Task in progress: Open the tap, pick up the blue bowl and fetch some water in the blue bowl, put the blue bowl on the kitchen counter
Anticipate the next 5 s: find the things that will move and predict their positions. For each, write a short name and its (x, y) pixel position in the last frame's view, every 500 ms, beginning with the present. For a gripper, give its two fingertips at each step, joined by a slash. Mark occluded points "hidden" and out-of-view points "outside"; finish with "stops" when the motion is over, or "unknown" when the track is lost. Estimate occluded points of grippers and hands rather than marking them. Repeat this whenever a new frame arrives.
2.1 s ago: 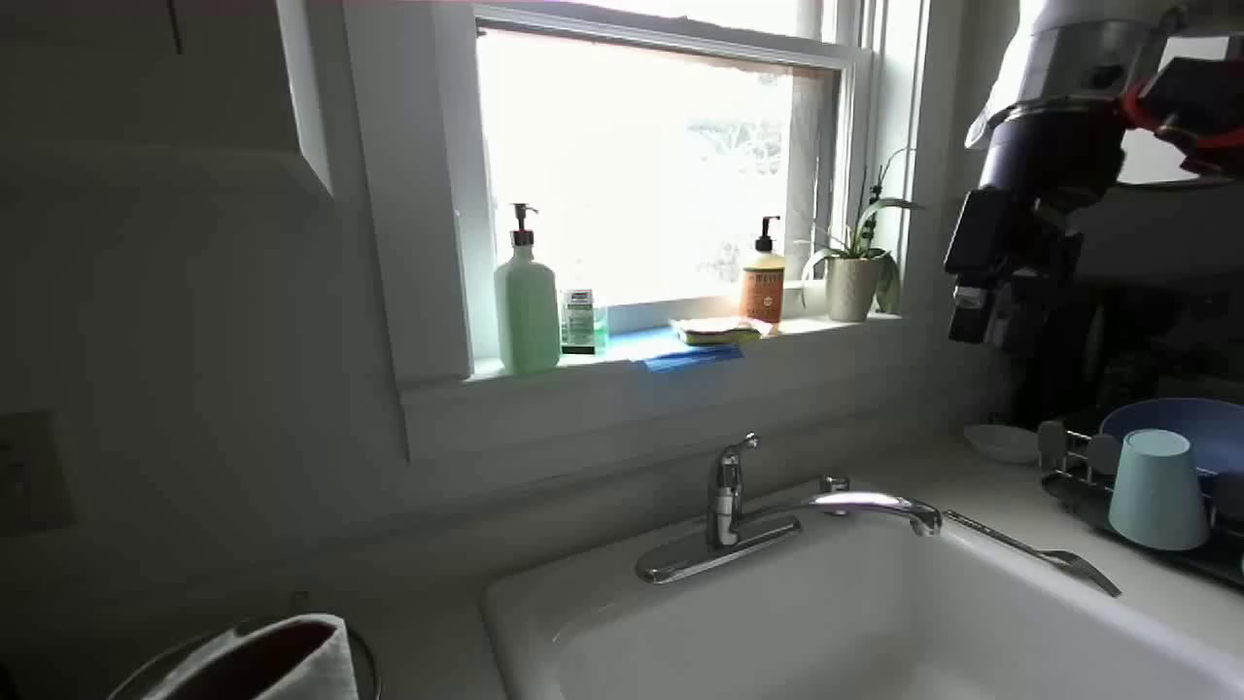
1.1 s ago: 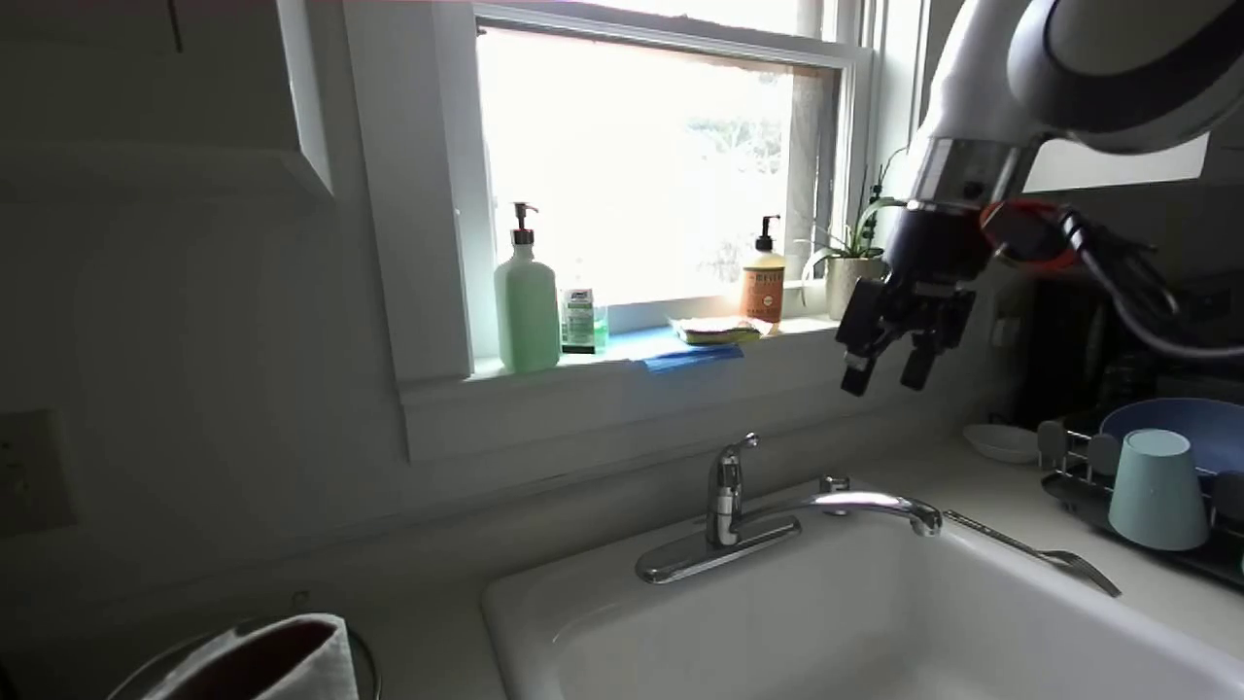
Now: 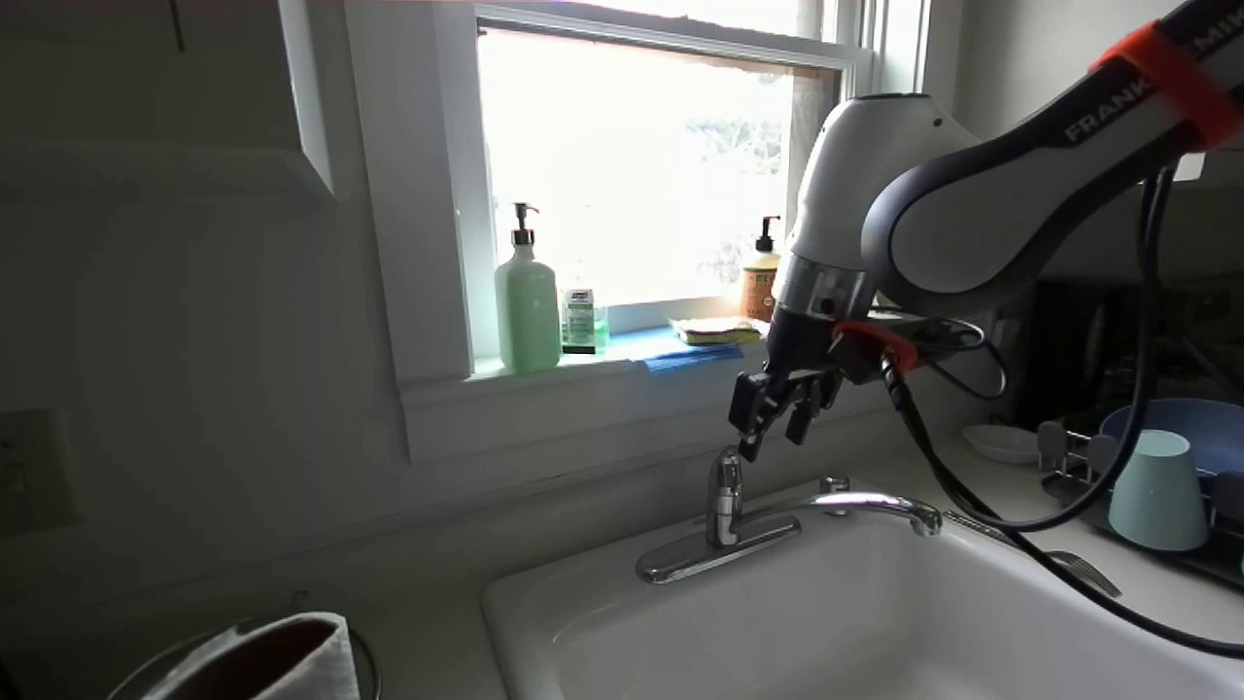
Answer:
gripper: (793, 439)/(748, 456) (756, 444)/(740, 451) (753, 431)/(739, 437) (752, 422)/(733, 430) (839, 387)/(788, 402) (988, 349)/(928, 365) (1119, 365)/(1063, 378) (1199, 381)/(1134, 391) (1242, 373)/(1184, 397) outside/(1214, 407) outside/(1209, 433)

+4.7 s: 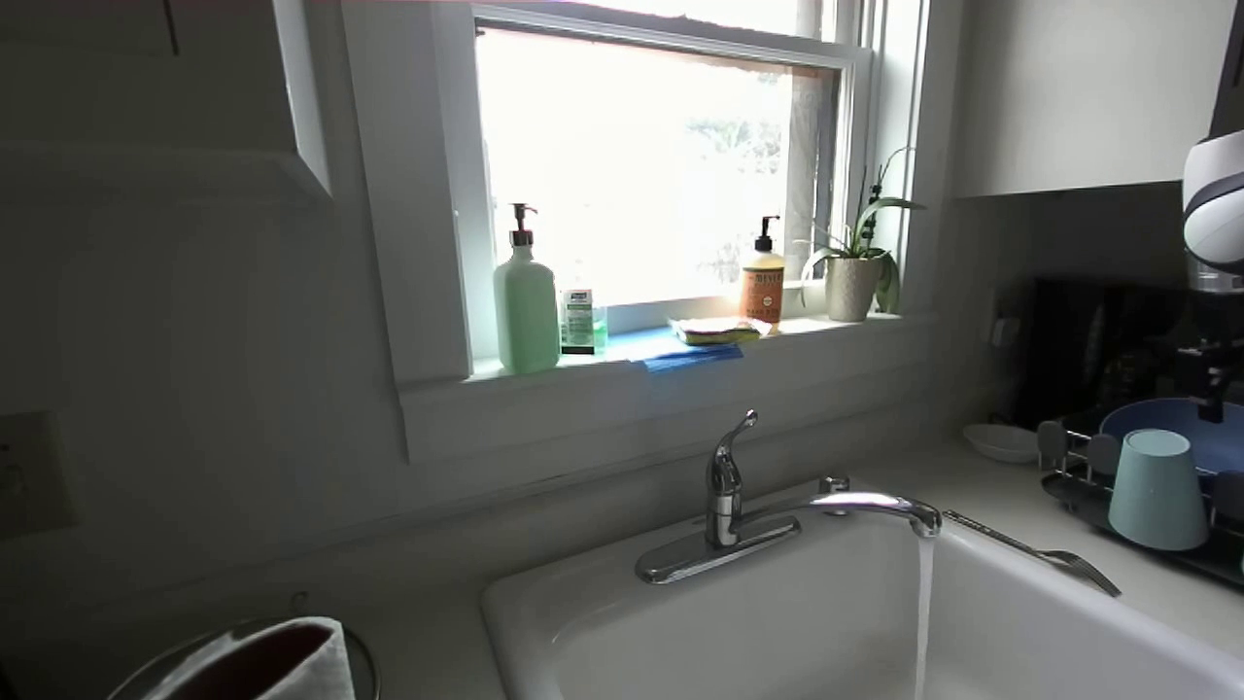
blue bowl: (1184, 445) (1182, 445) (1179, 445) (1178, 445) (1177, 444) (1179, 425) (1177, 390) (1138, 365) (1085, 402) (1056, 466) (1045, 523)
gripper: outside/(1214, 418) outside/(1209, 442) outside/(1238, 441) outside/(1231, 440) outside outside outside (1200, 338)/(1197, 339) (1114, 374)/(1112, 374) (1078, 448)/(1077, 449) (1073, 503)/(1072, 505)

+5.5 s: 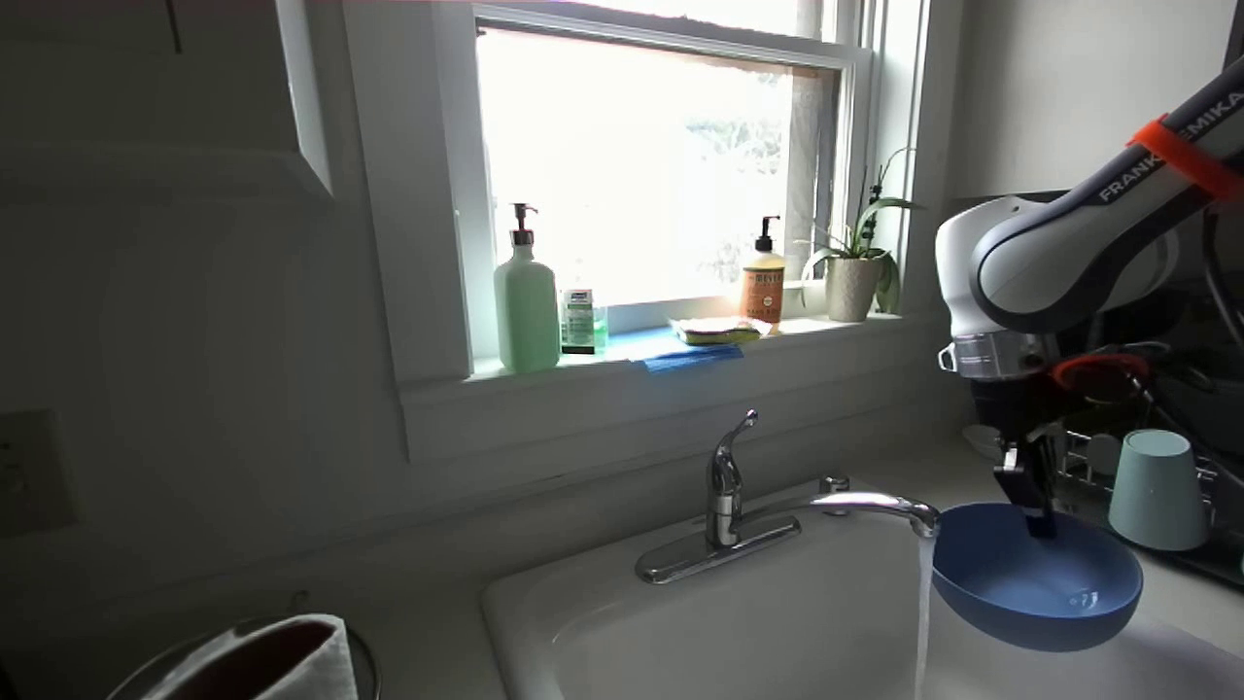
blue bowl: (1034, 576) (1005, 572) (980, 562) (985, 499) (996, 445) (972, 444) (949, 452) (941, 465) stops
gripper: (1045, 533)/(1044, 534) (1011, 533)/(1009, 534) (1003, 528)/(1002, 529) (1008, 469)/(1007, 470) (1038, 421)/(1037, 422) (1012, 429)/(1010, 429) (1002, 438)/(1000, 438) (995, 459)/(993, 459) (996, 452)/(973, 454) (1002, 412)/(952, 416) (1040, 374)/(986, 383)

